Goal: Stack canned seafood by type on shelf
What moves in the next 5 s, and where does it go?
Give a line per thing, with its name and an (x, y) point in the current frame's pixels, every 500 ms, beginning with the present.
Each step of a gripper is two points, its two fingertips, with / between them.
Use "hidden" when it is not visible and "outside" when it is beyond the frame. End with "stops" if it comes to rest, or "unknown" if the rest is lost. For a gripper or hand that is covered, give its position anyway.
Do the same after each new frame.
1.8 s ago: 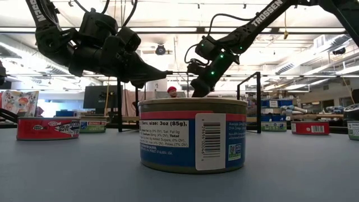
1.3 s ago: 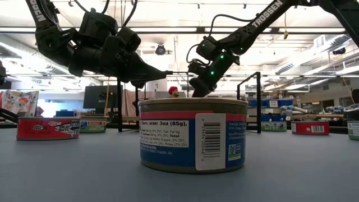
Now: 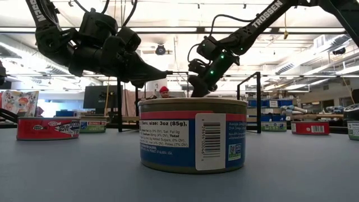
robot's right gripper: (189, 101)/(189, 101) (187, 96)/(187, 96) (189, 97)/(189, 97) (189, 97)/(189, 97) (189, 94)/(189, 94) (188, 103)/(188, 103) (188, 104)/(188, 104) (188, 104)/(188, 104) (183, 88)/(183, 88) (174, 77)/(174, 77) (183, 61)/(183, 61)

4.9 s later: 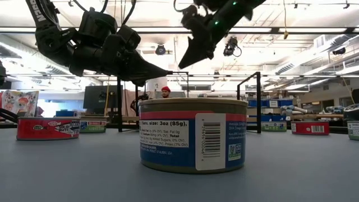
green and white seafood can: (356, 130) (356, 130) (356, 130) (356, 130) (356, 130) (356, 130) (344, 130) (327, 130) (320, 129) (288, 129) (253, 130)
robot's right gripper: (180, 66)/(180, 66) (201, 61)/(201, 61) (223, 70)/(223, 70) (263, 90)/(263, 91) (328, 103)/(327, 103) outside (355, 129)/(355, 129) (322, 110)/(322, 110) (325, 123)/(325, 122) (282, 123)/(282, 122) (258, 112)/(259, 112)

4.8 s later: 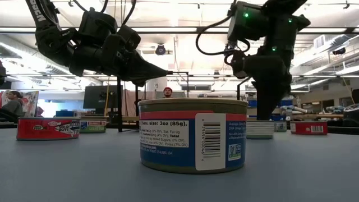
robot's right gripper: (263, 119)/(263, 120) (248, 102)/(249, 102) (241, 99)/(242, 99) (236, 96)/(236, 97) (233, 95)/(233, 96) (237, 92)/(237, 94) (232, 90)/(232, 94) (226, 88)/(225, 90) (251, 96)/(251, 96) (247, 95)/(247, 95) (247, 96)/(246, 96)

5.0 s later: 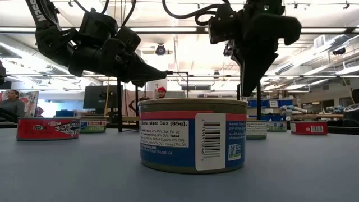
robot's right gripper: (247, 96)/(246, 96) (254, 109)/(251, 108) (259, 123)/(256, 120) (261, 126)/(260, 125) (248, 114)/(248, 114) (234, 104)/(234, 104) (235, 106)/(234, 106) (239, 105)/(238, 105) (238, 102)/(238, 102) (243, 110)/(241, 109) (242, 114)/(240, 113)

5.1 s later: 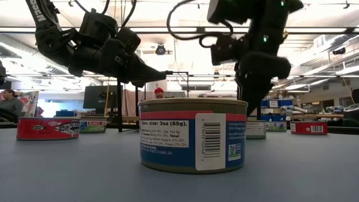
green and white seafood can: (247, 130) (246, 130) (241, 130) (240, 130) (240, 130) (240, 130) (240, 130) (240, 130) (240, 130) (240, 130) hidden
robot's right gripper: (244, 120)/(243, 118) (246, 127)/(245, 126) (238, 120)/(238, 120) (225, 104)/(225, 104) (239, 103)/(238, 103) (246, 104)/(244, 102) (243, 104)/(240, 102) (231, 106)/(232, 105) (254, 114)/(254, 114) (252, 129)/(252, 129) (235, 116)/(235, 116)

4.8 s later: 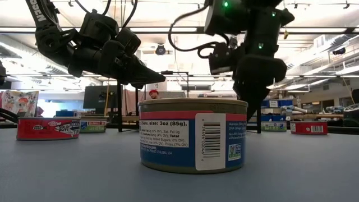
robot's right gripper: (242, 125)/(242, 125) (229, 106)/(229, 105) (222, 109)/(223, 109) (230, 122)/(231, 122) (236, 124)/(236, 124) (236, 124)/(236, 124) (231, 123)/(232, 123) (226, 125)/(226, 125) (228, 128)/(229, 128) (236, 130)/(239, 130) (223, 113)/(223, 111)

